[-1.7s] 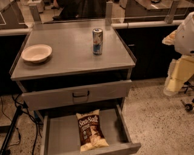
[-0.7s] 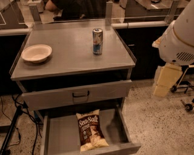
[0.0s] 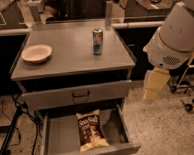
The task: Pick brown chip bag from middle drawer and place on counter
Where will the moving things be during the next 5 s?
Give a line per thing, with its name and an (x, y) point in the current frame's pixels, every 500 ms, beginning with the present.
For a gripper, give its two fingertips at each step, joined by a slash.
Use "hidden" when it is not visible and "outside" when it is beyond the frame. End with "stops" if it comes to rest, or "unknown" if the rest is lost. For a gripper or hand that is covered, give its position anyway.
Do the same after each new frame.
robot gripper with yellow fingers: (148, 101)/(144, 50) (136, 116)/(134, 64) (127, 124)/(128, 73) (119, 129)/(122, 81) (111, 135)/(114, 89) (104, 135)/(111, 93) (97, 134)/(109, 96) (88, 142)/(101, 106) (81, 143)/(95, 109) (77, 141)/(94, 110) (75, 139)/(93, 111)

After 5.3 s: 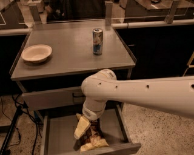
robot gripper with yellow fingers: (76, 137)/(97, 112) (79, 138)/(100, 116) (82, 138)/(102, 118) (79, 140)/(103, 121) (77, 141)/(104, 125) (77, 140)/(105, 126) (78, 138)/(106, 127) (79, 136)/(107, 128) (79, 136)/(107, 129) (74, 138)/(104, 132) (73, 139)/(102, 133)

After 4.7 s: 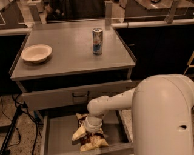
brown chip bag: (91, 131) (91, 131) (91, 131) (92, 131) (92, 131) (92, 131) (92, 131) (92, 130) (94, 130) (96, 130) (98, 130)
robot gripper with yellow fingers: (73, 139)/(102, 133) (74, 138)/(102, 133) (74, 137)/(102, 133) (78, 138)/(103, 133) (83, 138)/(101, 132) (85, 138)/(99, 132) (86, 138)/(98, 132) (87, 138)/(97, 132) (90, 137)/(98, 132) (91, 137)/(99, 133) (93, 137)/(101, 133)

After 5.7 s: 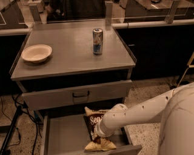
brown chip bag: (100, 130) (102, 130) (108, 130) (109, 129) (107, 126) (107, 125) (109, 119) (111, 111) (112, 106) (112, 99) (111, 87)
robot gripper with yellow fingers: (95, 137)/(103, 133) (97, 137)/(105, 133) (102, 139)/(112, 134) (103, 138)/(113, 133) (102, 136)/(112, 131) (103, 135)/(112, 130) (105, 129)/(114, 124) (107, 122)/(117, 116) (108, 118)/(117, 112) (108, 111)/(117, 105) (108, 98)/(116, 92)

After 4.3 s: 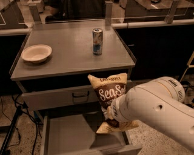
brown chip bag: (112, 103) (111, 91) (110, 82) (109, 77) (102, 71) (96, 66) (91, 61) (84, 56) (82, 54) (77, 52) (74, 51)
robot gripper with yellow fingers: (108, 115)/(117, 109) (108, 102)/(117, 96) (107, 94)/(116, 89) (105, 89)/(114, 83) (99, 83)/(108, 77) (93, 78)/(102, 71) (90, 73)/(98, 67) (83, 68)/(91, 61) (81, 68)/(89, 60) (77, 65)/(85, 57) (74, 62)/(82, 54)

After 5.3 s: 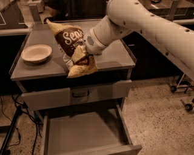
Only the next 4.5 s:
brown chip bag: (72, 49) (75, 44) (74, 44) (72, 44) (71, 44) (70, 44) (72, 44) (74, 44) stops
robot gripper with yellow fingers: (73, 61)/(81, 53) (75, 55)/(84, 48) (74, 54)/(83, 47) (73, 55)/(81, 47) (71, 54)/(80, 47) (70, 53)/(79, 46) (71, 53)/(89, 43) (73, 52)/(97, 43) stops

